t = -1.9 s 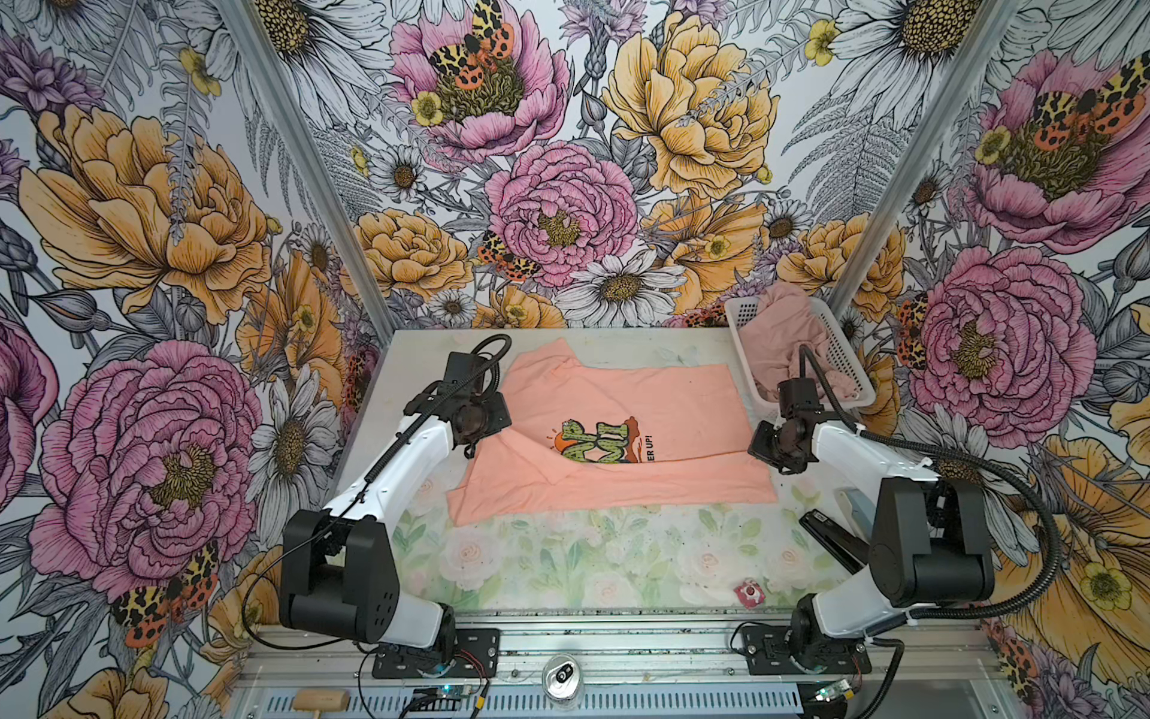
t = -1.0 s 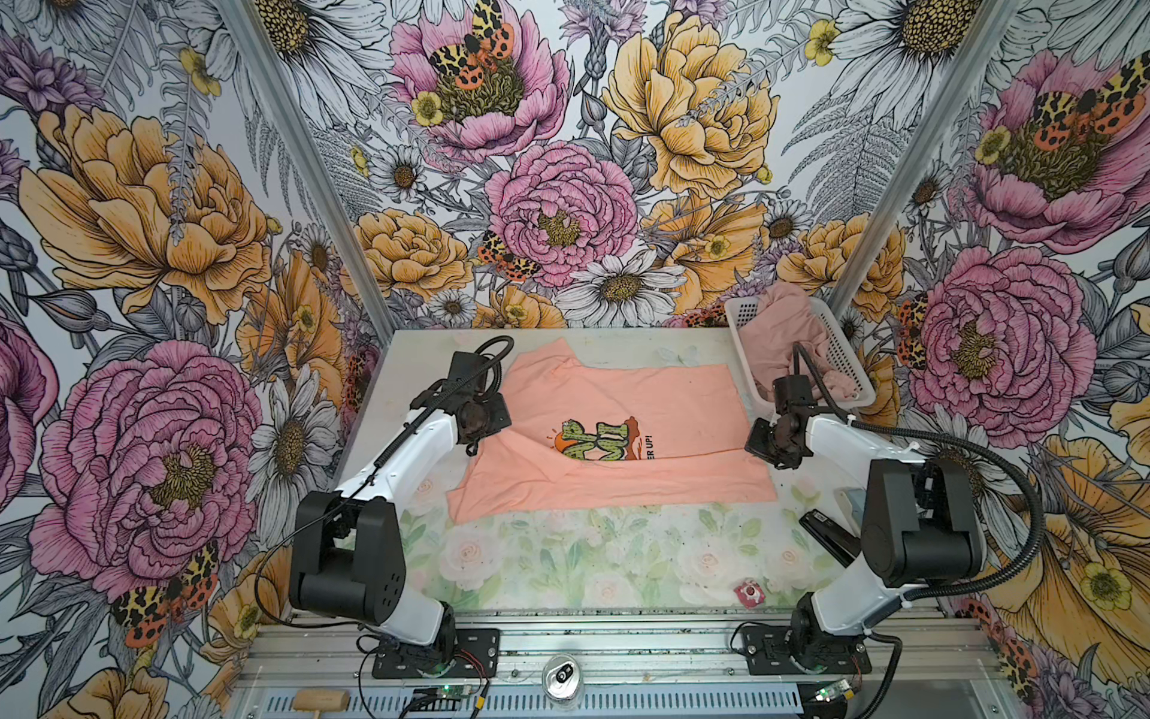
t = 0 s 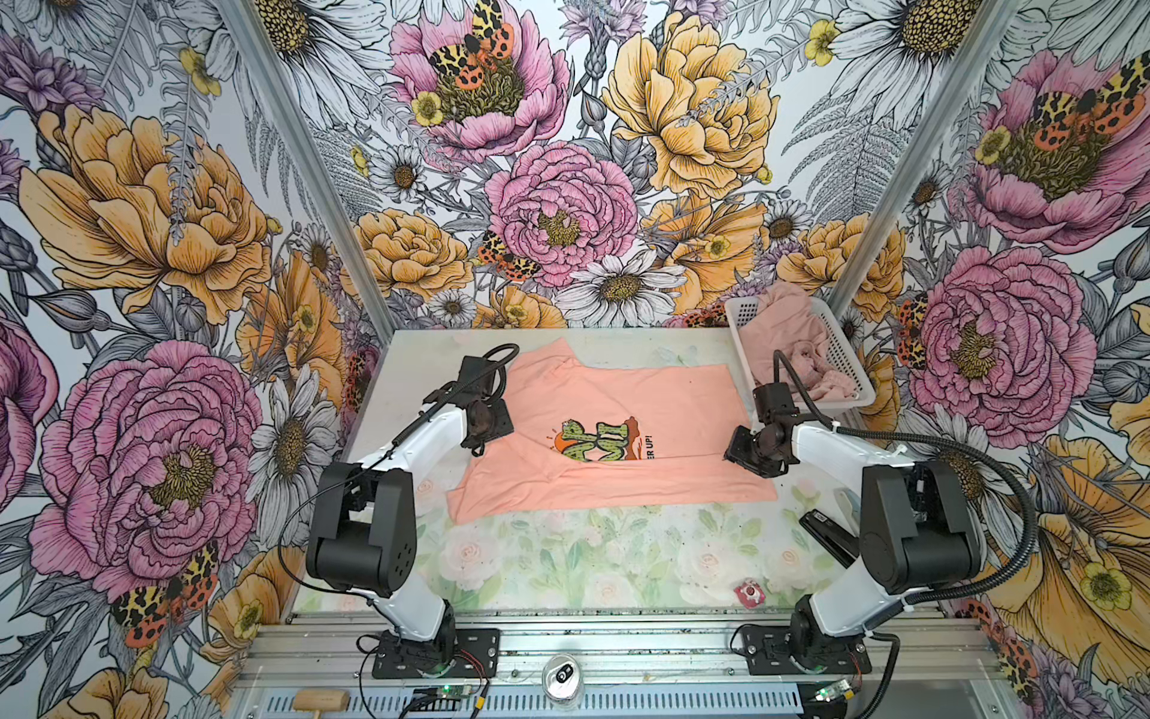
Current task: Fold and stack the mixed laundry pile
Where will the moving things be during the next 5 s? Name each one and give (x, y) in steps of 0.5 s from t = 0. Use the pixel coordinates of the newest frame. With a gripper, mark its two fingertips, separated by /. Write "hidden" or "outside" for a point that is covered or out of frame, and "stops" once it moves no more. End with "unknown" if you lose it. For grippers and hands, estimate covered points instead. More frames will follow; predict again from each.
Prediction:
left gripper: (509, 430)/(503, 435) (524, 445)/(516, 452) (549, 461)/(539, 468) (564, 467)/(553, 475) (568, 462)/(557, 469) (580, 430)/(570, 437) (564, 424)/(553, 430) (558, 429)/(547, 437) (559, 441)/(548, 451) (559, 441)/(549, 452) (570, 421)/(559, 430)
right gripper: (726, 455)/(733, 460) (718, 434)/(725, 440) (718, 426)/(726, 432) (724, 426)/(731, 433) (724, 426)/(731, 433) (724, 426)/(731, 433) (718, 430)/(725, 437) stops

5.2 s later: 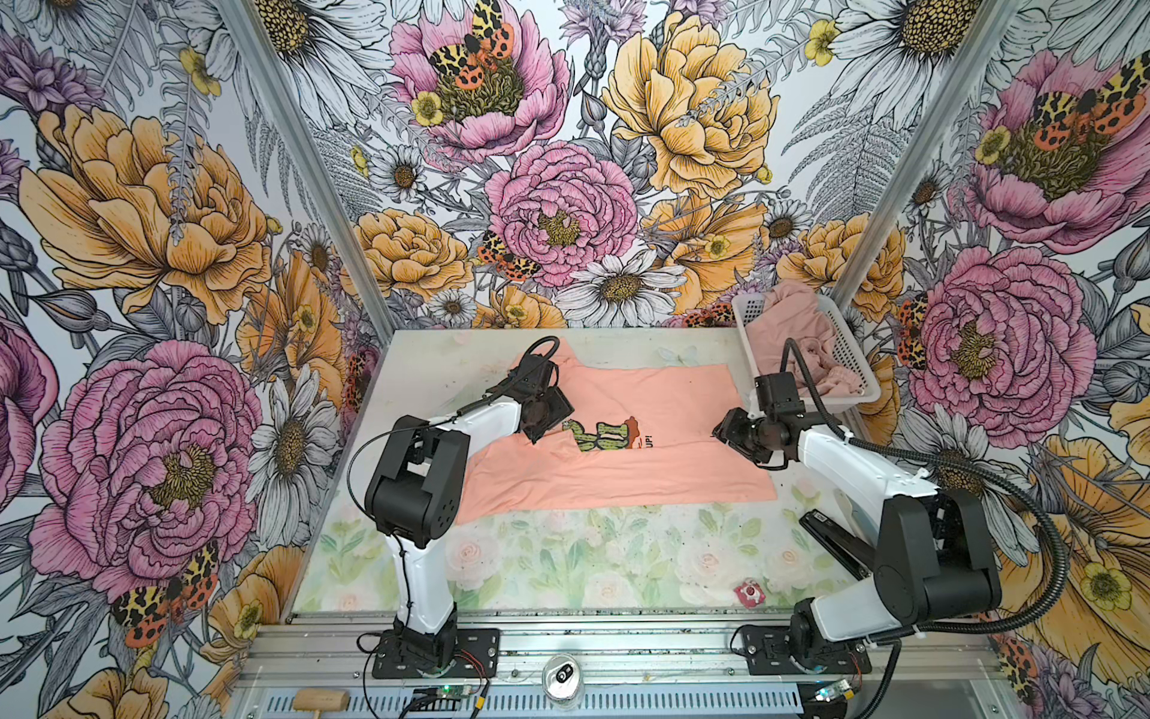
left gripper: (571, 412)/(561, 421) (569, 411)/(558, 421) (567, 410)/(556, 421) (564, 410)/(553, 421) (553, 415)/(543, 424) (546, 426)/(535, 435) (547, 425)/(538, 435) (553, 417)/(543, 428) (547, 408)/(537, 418) (532, 412)/(522, 423) (528, 425)/(517, 434)
right gripper: (713, 431)/(721, 439) (713, 431)/(721, 439) (713, 431)/(721, 439) (713, 431)/(721, 439) (713, 431)/(721, 439) (713, 431)/(721, 439) (713, 431)/(721, 439) (713, 431)/(721, 439) (677, 429)/(684, 437) (612, 427)/(620, 436) (576, 429)/(583, 438)

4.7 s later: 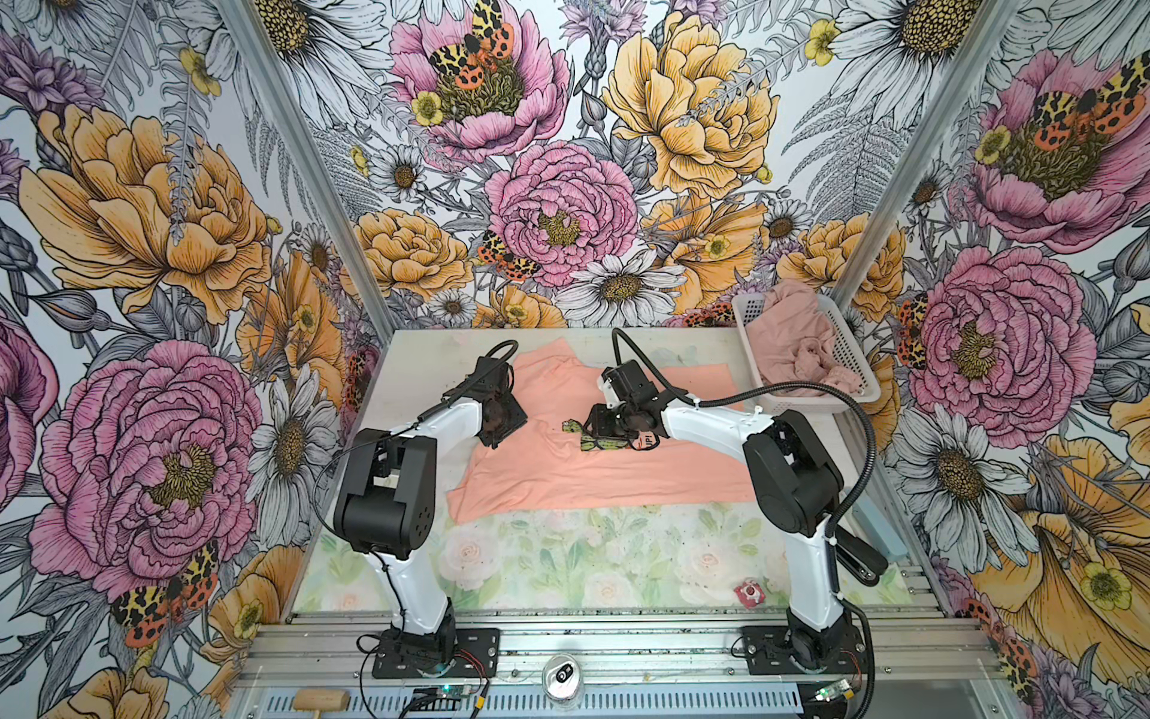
left gripper: (526, 421)/(516, 431) (528, 426)/(517, 435) (528, 425)/(517, 434) (527, 420)/(516, 429) (523, 411)/(512, 420) (510, 429)/(498, 441) (487, 479)/(471, 496) (481, 478)/(465, 495) (483, 472)/(466, 487) (494, 475)/(477, 486) (503, 488)/(470, 504)
right gripper: (584, 428)/(591, 437) (574, 430)/(581, 439) (576, 432)/(583, 441) (582, 432)/(589, 441) (593, 428)/(601, 437) (617, 431)/(627, 440) (656, 442)/(668, 451) (682, 461)/(697, 470) (703, 477)/(721, 486) (720, 482)/(738, 491) (734, 492)/(755, 501)

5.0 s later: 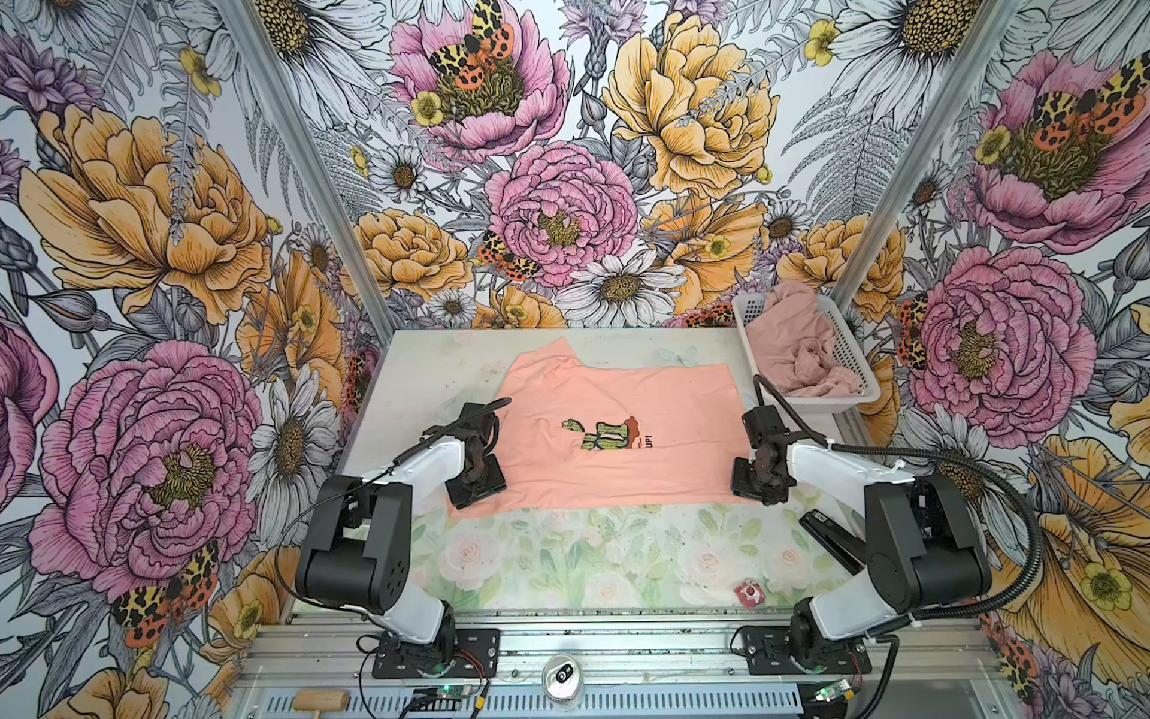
peach printed T-shirt: (609, 437) (609, 437) (609, 437) (609, 438) (609, 464) (608, 474) (608, 483) stops
left gripper: (503, 487)/(471, 503) (498, 500)/(464, 518) (541, 399)/(514, 410) (549, 405)/(514, 418) (535, 436)/(500, 448) (543, 413)/(512, 422) (550, 390)/(524, 397) (553, 375)/(529, 381) (552, 373)/(529, 380) (546, 370)/(521, 377) (519, 396)/(493, 406)
right gripper: (733, 491)/(755, 500) (740, 505)/(765, 516) (715, 440)/(739, 448) (698, 428)/(723, 433) (702, 461)/(730, 466) (707, 465)/(735, 470) (711, 469)/(739, 473) (713, 471)/(740, 475) (713, 471)/(740, 475) (708, 432)/(733, 437) (700, 428)/(726, 435)

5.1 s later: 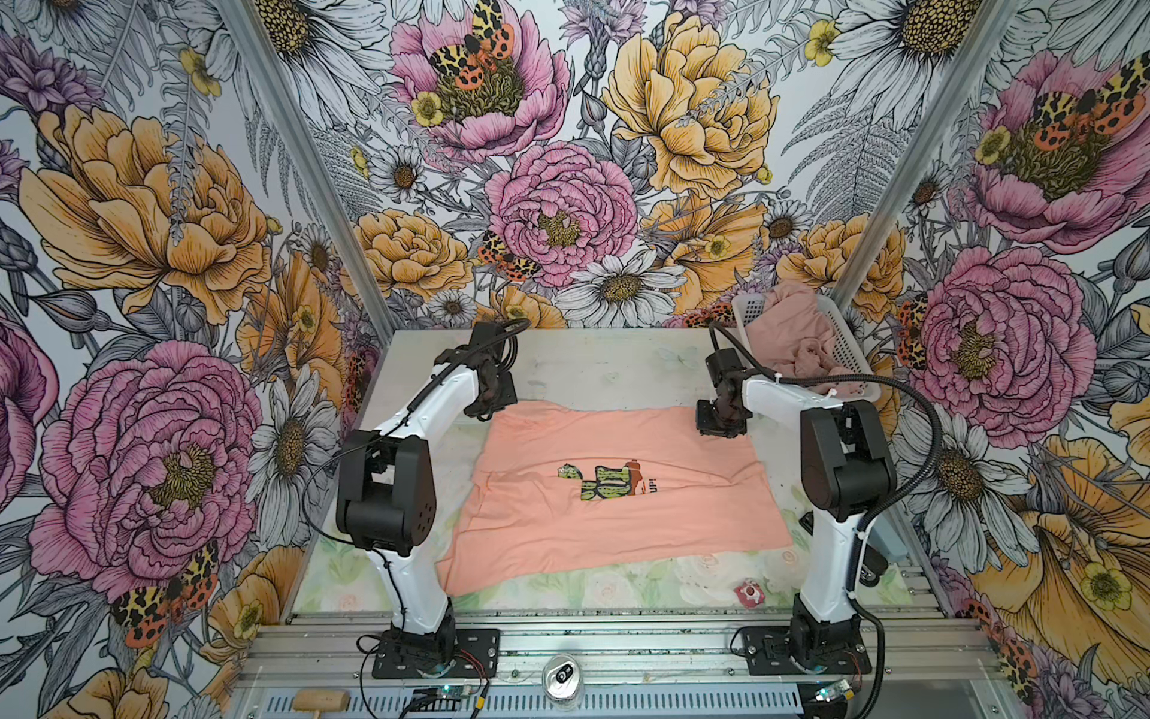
left gripper: (512, 403)/(487, 413) (496, 408)/(474, 419) (496, 408)/(474, 419) (497, 408)/(476, 419) (498, 408)/(476, 419) (499, 405)/(489, 410) (506, 379)/(498, 383) (512, 364)/(503, 368) (514, 413)/(505, 418) (511, 451)/(504, 457) (507, 475)/(500, 481)
right gripper: (699, 430)/(724, 437) (683, 440)/(708, 448) (706, 412)/(728, 419) (713, 408)/(735, 415) (712, 411)/(732, 419) (720, 410)/(731, 414) (722, 395)/(731, 398) (723, 386)/(732, 390) (725, 418)/(734, 423) (731, 446)/(740, 452) (739, 456)/(748, 461)

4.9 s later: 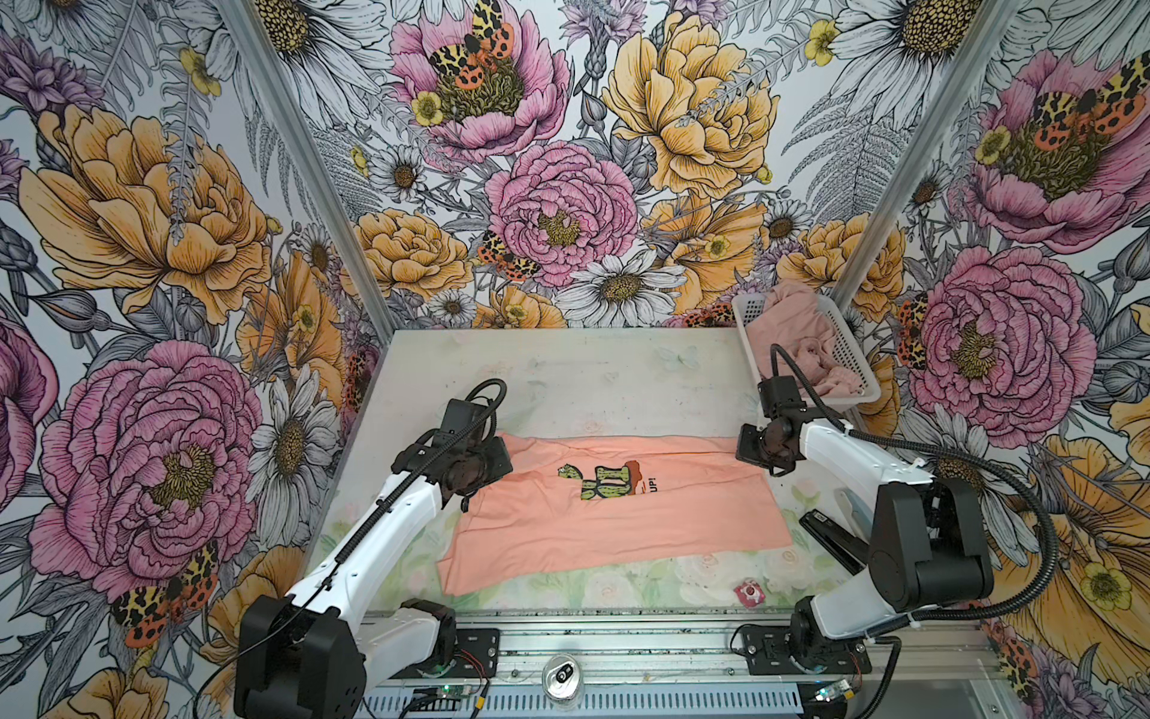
left gripper: (507, 473)/(500, 478) (507, 486)/(500, 494) (510, 509)/(503, 517) (515, 520)/(506, 528) (517, 523)/(508, 532) (517, 526)/(509, 535) (525, 527)/(514, 537) (548, 486)/(530, 494) (558, 476)/(537, 482) (572, 502)/(547, 508) (594, 527)/(566, 530)
right gripper: (739, 457)/(747, 462) (741, 455)/(750, 460) (746, 465)/(755, 471) (750, 470)/(759, 476) (740, 471)/(753, 478) (737, 482)/(754, 491) (742, 485)/(762, 494) (748, 480)/(769, 489) stops

